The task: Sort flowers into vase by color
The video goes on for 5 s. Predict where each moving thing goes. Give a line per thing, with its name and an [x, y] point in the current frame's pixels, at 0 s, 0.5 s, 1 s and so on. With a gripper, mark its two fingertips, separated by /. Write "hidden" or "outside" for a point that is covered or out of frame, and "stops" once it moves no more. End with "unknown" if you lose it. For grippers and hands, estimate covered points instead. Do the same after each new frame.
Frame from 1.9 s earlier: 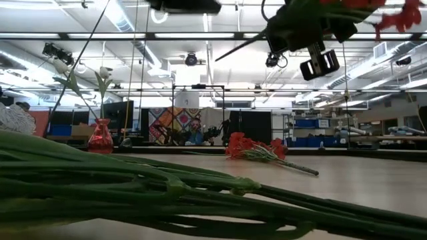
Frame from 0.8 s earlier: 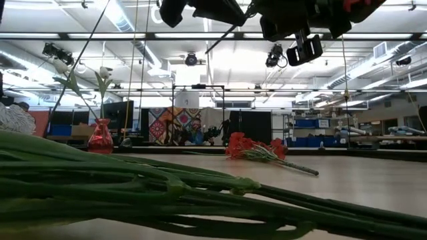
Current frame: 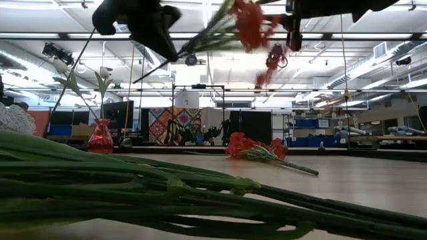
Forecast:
red flower bunch: [227, 37] [183, 44] [143, 45] [107, 43] [101, 57] [103, 65] [106, 76] [108, 86] [109, 90] stops
robot's left gripper: [175, 59]/[175, 59] [163, 63]/[163, 63] [143, 68]/[143, 68] [112, 70]/[112, 70] [102, 84]/[102, 84] [101, 92]/[102, 91] [102, 91]/[113, 90] [82, 82]/[98, 82] [65, 60]/[81, 54] [116, 56]/[126, 37] [157, 76]/[170, 57]
robot's right gripper: [255, 4]/[256, 17] [253, 24]/[254, 35] [251, 34]/[254, 45] [253, 38]/[255, 48] [258, 41]/[260, 51] [259, 39]/[260, 49] [260, 33]/[260, 44] [276, 69]/[281, 79] [293, 77]/[302, 93] [355, 97]/[365, 108] [337, 91]/[350, 107]

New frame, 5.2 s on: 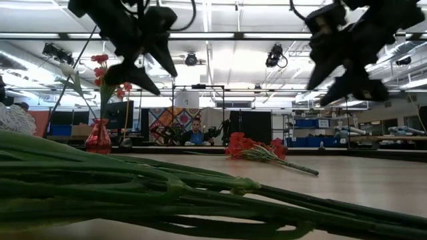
red flower bunch: [260, 152] [251, 151] [242, 151] [212, 80] [218, 32] [215, 28] [206, 31] [164, 29] [113, 32] [102, 43] [100, 48]
robot's left gripper: [160, 94]/[176, 76] [166, 94]/[183, 73] [151, 98]/[168, 78] [167, 75]/[179, 54] [195, 36]/[200, 15] [206, 27]/[209, 11] [204, 23]/[204, 23] [161, 25]/[161, 24] [109, 24]/[109, 24] [100, 34]/[100, 34] [100, 50]/[101, 50]
robot's right gripper: [307, 90]/[319, 105] [268, 141]/[281, 150] [249, 163]/[256, 167] [221, 85]/[222, 86] [221, 43]/[221, 43] [217, 34]/[217, 34] [217, 41]/[218, 42] [223, 54]/[227, 59] [227, 60]/[231, 64] [228, 62]/[232, 66] [229, 65]/[233, 69]

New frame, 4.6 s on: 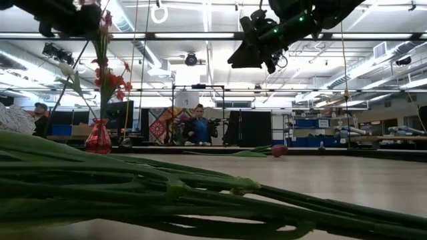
red flower bunch: [101, 45] [100, 49] [98, 53] [97, 57] stops
white flower bunch: hidden hidden hidden hidden hidden hidden hidden hidden hidden [380, 155] [306, 44]
robot's left gripper: [100, 39]/[100, 39] [99, 56]/[102, 56] [71, 72]/[87, 73] [47, 44]/[67, 44] [68, 7]/outside outside outside [187, 1]/outside [203, 19]/[201, 1] [215, 8]/outside [224, 3]/outside
robot's right gripper: [228, 62]/[232, 66] [230, 65]/[234, 70] [247, 90]/[253, 97] [261, 88]/[268, 96] [285, 82]/[292, 92] [389, 74]/[370, 92] outside outside outside outside outside

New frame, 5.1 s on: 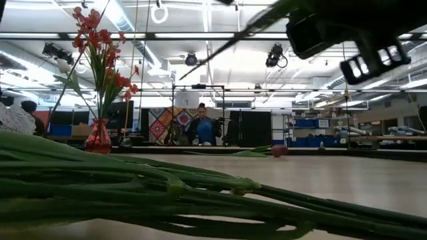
red flower bunch: [97, 57] [101, 56] [105, 55] [110, 56] [116, 57] [122, 58] stops
white flower bunch: [287, 17] [281, 24] [275, 32] hidden hidden hidden hidden hidden hidden hidden hidden
robot's left gripper: [229, 3]/outside [253, 16]/[250, 11] [225, 30]/[225, 30] outside outside outside outside outside outside outside outside
robot's right gripper: outside outside [253, 28]/[255, 42] [252, 36]/[255, 51] [255, 38]/[257, 52] [251, 45]/[254, 58] [250, 47]/[253, 60] [250, 47]/[253, 60] [250, 50]/[253, 62] [251, 51]/[255, 63] [253, 50]/[257, 63]

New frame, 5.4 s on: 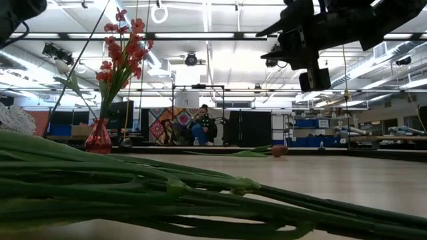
pink tulip: [250, 152] [250, 152] [250, 152] [250, 152] [250, 152] [251, 152] [250, 141] [242, 91] [229, 34] [218, 28] [209, 25]
robot's left gripper: outside outside outside outside outside [137, 8]/outside [139, 39]/[141, 29] [158, 53]/[156, 54] [205, 35]/[202, 41] [209, 39]/[208, 41] [197, 45]/[197, 45]
robot's right gripper: [255, 37]/[260, 57] [252, 45]/[259, 70] [259, 93]/[268, 108] [269, 107]/[276, 113] [253, 133]/[257, 135] [255, 155]/[259, 155] [260, 155]/[261, 155] [240, 89]/[241, 91] [229, 13]/[230, 15] [222, 7]/[223, 9] [231, 44]/[240, 54]

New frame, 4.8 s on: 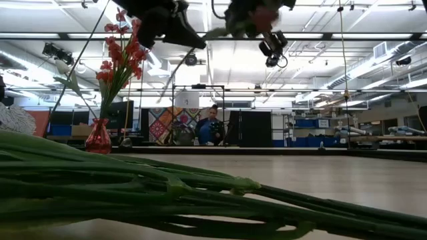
pink tulip: [223, 35] [180, 7] hidden hidden hidden hidden hidden hidden hidden hidden hidden
robot's left gripper: [205, 45]/[204, 45] [184, 11]/[184, 11] outside outside outside outside outside outside outside outside outside
robot's right gripper: [228, 26]/[233, 33] [230, 25]/[238, 36] outside/[265, 3] outside/[270, 5] [233, 23]/[249, 41] [233, 18]/[250, 37] [235, 21]/[252, 40] [234, 23]/[252, 42] [234, 23]/[253, 41] [239, 26]/[260, 45] [213, 29]/[230, 48]

